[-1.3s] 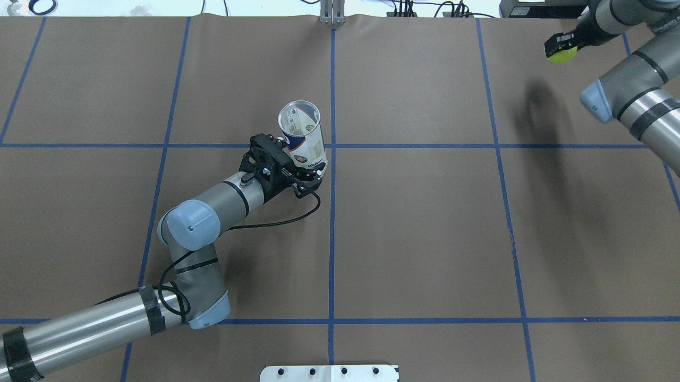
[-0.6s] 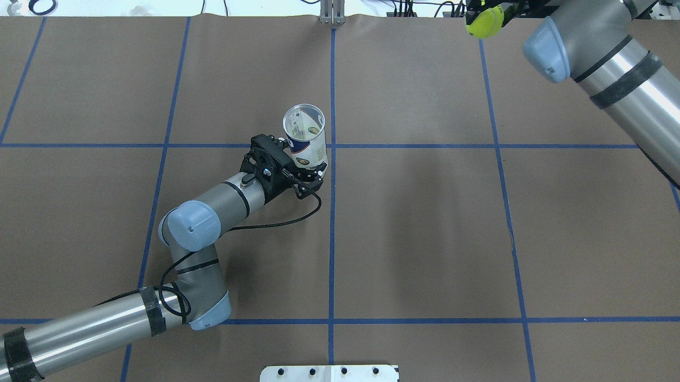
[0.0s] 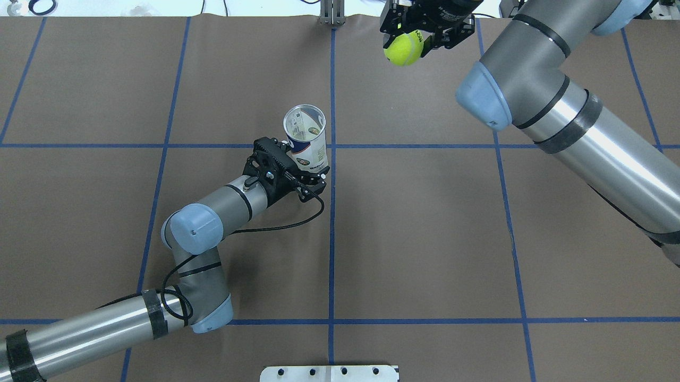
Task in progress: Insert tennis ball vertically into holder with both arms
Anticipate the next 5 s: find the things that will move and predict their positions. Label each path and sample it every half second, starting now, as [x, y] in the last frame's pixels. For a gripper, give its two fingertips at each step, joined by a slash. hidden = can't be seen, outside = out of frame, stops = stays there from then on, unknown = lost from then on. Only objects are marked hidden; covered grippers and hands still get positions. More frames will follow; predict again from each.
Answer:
yellow tennis ball: [404, 48] [358, 79] [313, 110] [312, 115] [311, 120] [311, 127] [310, 134] [310, 140] stops
robot's left gripper: [299, 143]/[327, 168] [299, 144]/[327, 169] [300, 146]/[328, 171] [299, 146]/[327, 172] [299, 146]/[327, 171] [299, 146]/[326, 171] [299, 145]/[327, 171] [292, 147]/[319, 173] [279, 153]/[307, 179] [236, 172]/[264, 200] [175, 173]/[202, 202]
robot's right gripper: [386, 46]/[418, 54] [330, 69]/[365, 78] [296, 105]/[331, 112] [296, 113]/[330, 119] [290, 110]/[328, 118] [283, 109]/[332, 119] [282, 107]/[331, 118] [286, 104]/[334, 115] [293, 97]/[341, 108] [299, 96]/[347, 107] [345, 87]/[391, 98]

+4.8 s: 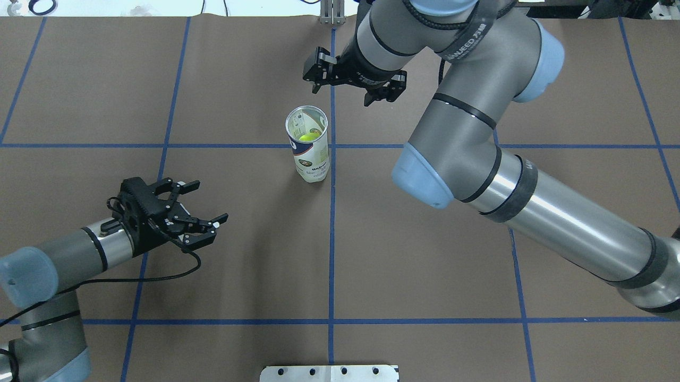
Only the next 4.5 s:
robot's left gripper: [200, 182]/[227, 212] [131, 135]/[163, 160] [47, 87]/[86, 101] outside/[37, 87] outside outside outside outside outside outside
robot's right gripper: [319, 90]/[365, 102] [397, 80]/[441, 90] [493, 76]/[534, 78] [592, 92]/[634, 85] [643, 114]/outside outside outside outside outside outside

